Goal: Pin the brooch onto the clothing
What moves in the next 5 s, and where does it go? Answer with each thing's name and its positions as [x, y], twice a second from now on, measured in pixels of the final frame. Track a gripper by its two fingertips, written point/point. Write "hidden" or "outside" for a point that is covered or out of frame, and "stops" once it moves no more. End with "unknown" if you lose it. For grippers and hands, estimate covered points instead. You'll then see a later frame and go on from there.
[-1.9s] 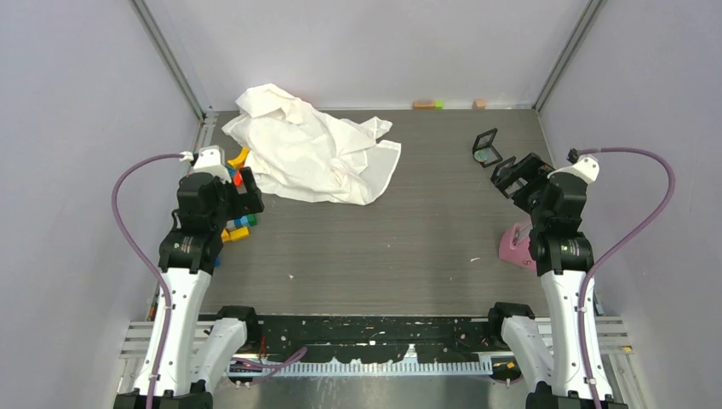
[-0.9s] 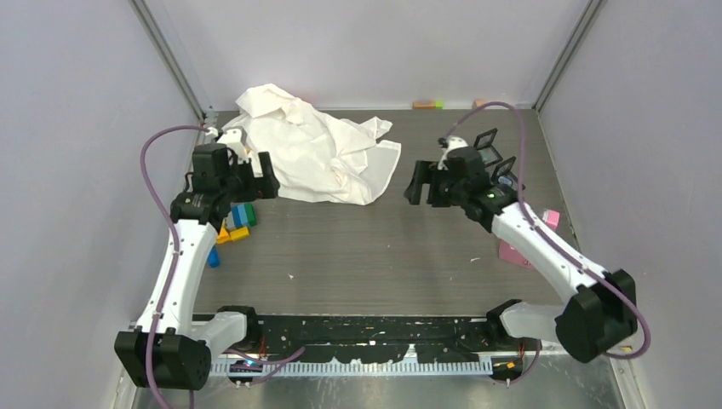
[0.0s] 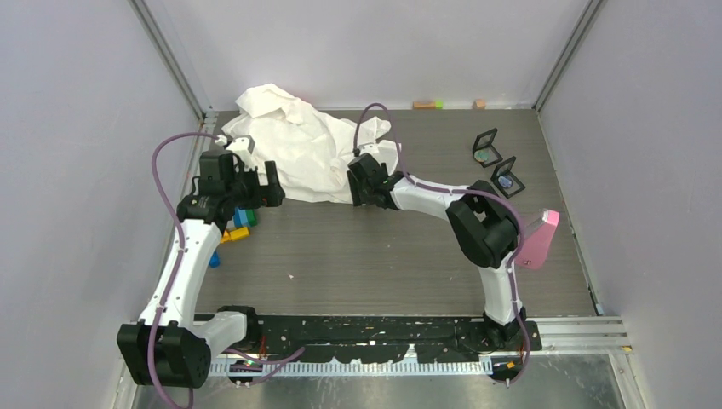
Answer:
white shirt: [312, 150] [330, 159] [346, 168] [351, 171] [352, 172] [352, 172] [376, 137] [395, 144] [394, 166] [374, 150] [357, 153]
robot's left gripper: [251, 195]/[284, 193] [251, 195]/[284, 193] [300, 205]/[329, 209] [300, 231]/[330, 230] [306, 240]/[330, 235] [324, 240]/[328, 239] [280, 118]/[281, 117] [232, 56]/[234, 56] [257, 74]/[258, 74] [251, 68]/[253, 68] [111, 89]/[114, 90]
robot's right gripper: [359, 197]/[378, 192] [384, 172]/[384, 172] [442, 148]/[442, 148] [459, 152]/[459, 152] [461, 156]/[461, 156] [461, 156]/[461, 156] [489, 93]/[489, 93] [594, 67]/[594, 67] [542, 77]/[542, 77] [485, 76]/[486, 76] [599, 90]/[599, 89]

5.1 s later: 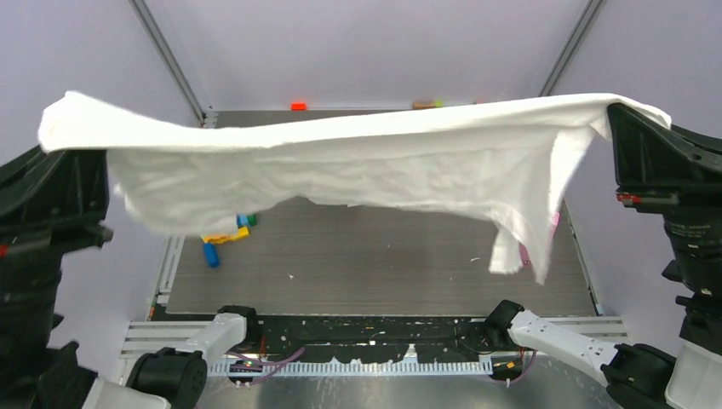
white shirt: [357, 164] [349, 201] [361, 203] [359, 209] stops
robot's left gripper: [97, 99]/[100, 101] [112, 73]/[115, 74] [260, 68]/[263, 68] [273, 155]/[298, 147] [252, 183]/[279, 176] [247, 197]/[271, 191] [254, 192]/[255, 192] [275, 121]/[276, 121] [335, 94]/[336, 94] [400, 98]/[404, 97] [379, 133]/[402, 132]
robot's right gripper: [608, 93]/[608, 93] [590, 76]/[590, 76] [465, 80]/[465, 80] [432, 139]/[459, 147] [442, 162]/[468, 172] [444, 173]/[468, 183] [445, 175]/[467, 184] [453, 173]/[476, 183] stops

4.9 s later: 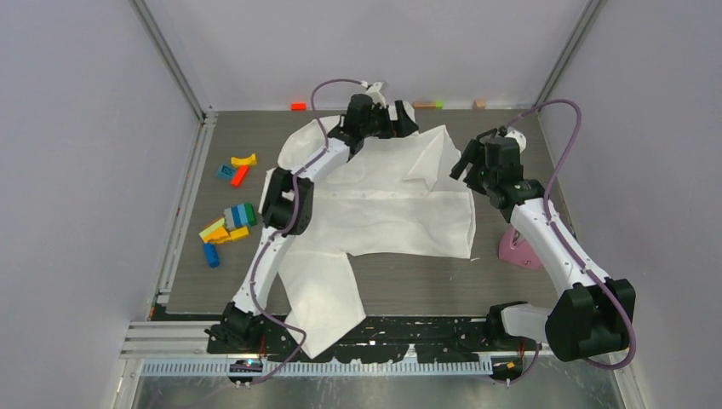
robot's left gripper: [396, 126]/[417, 125] [328, 141]/[356, 139] [280, 188]/[308, 179] [267, 186]/[288, 175] [274, 191]/[283, 187] [266, 190]/[271, 187] [263, 192]/[269, 188] [249, 173]/[270, 161] [273, 162]/[298, 156] [278, 179]/[304, 175] [277, 179]/[303, 175]
robot's right gripper: [455, 170]/[481, 182] [430, 186]/[460, 192] [408, 180]/[435, 173] [404, 183]/[428, 172] [409, 183]/[419, 178] [430, 172]/[430, 172] [460, 186]/[471, 188] [456, 172]/[480, 179] [462, 207]/[479, 212] [466, 218]/[477, 222] [466, 220]/[475, 224]

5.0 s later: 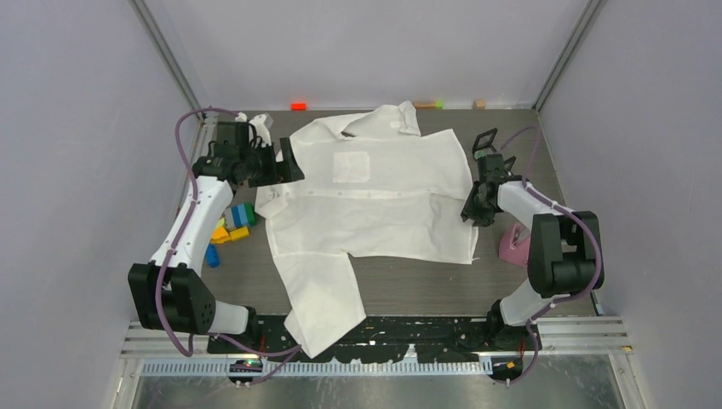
robot's right gripper: [466, 220]/[475, 224] [470, 222]/[472, 223] [484, 223]/[484, 223] [481, 212]/[499, 220] [485, 179]/[508, 186] [492, 177]/[517, 180] [488, 179]/[511, 181] [489, 180]/[512, 181] stops

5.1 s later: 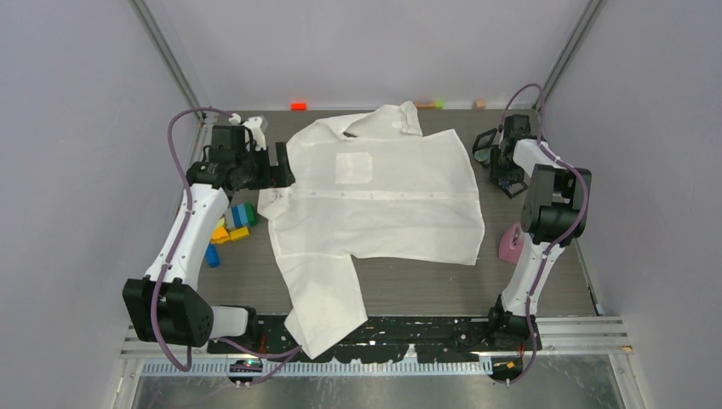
round brooch: [505, 182] [507, 184] hidden hidden hidden [390, 222] [381, 238] [379, 240] [377, 238] [370, 218] [364, 199]
robot's left gripper: [263, 180]/[294, 178] [263, 180]/[294, 178] [263, 180]/[294, 178] [283, 186]/[312, 188] [329, 190]/[347, 201] [363, 215]/[368, 228] [370, 226]/[371, 231] [374, 233]/[374, 238] [375, 239]/[375, 239] [358, 205]/[359, 206] [359, 196]/[359, 197]
robot's right gripper: [495, 182]/[509, 183] [500, 182]/[503, 182] [506, 179]/[506, 179] [481, 179]/[481, 179] [423, 196]/[424, 196] [396, 221]/[396, 221] [386, 234]/[386, 234] [384, 236]/[384, 236] [385, 237]/[385, 237] [376, 224]/[382, 215] [370, 202]/[373, 197]

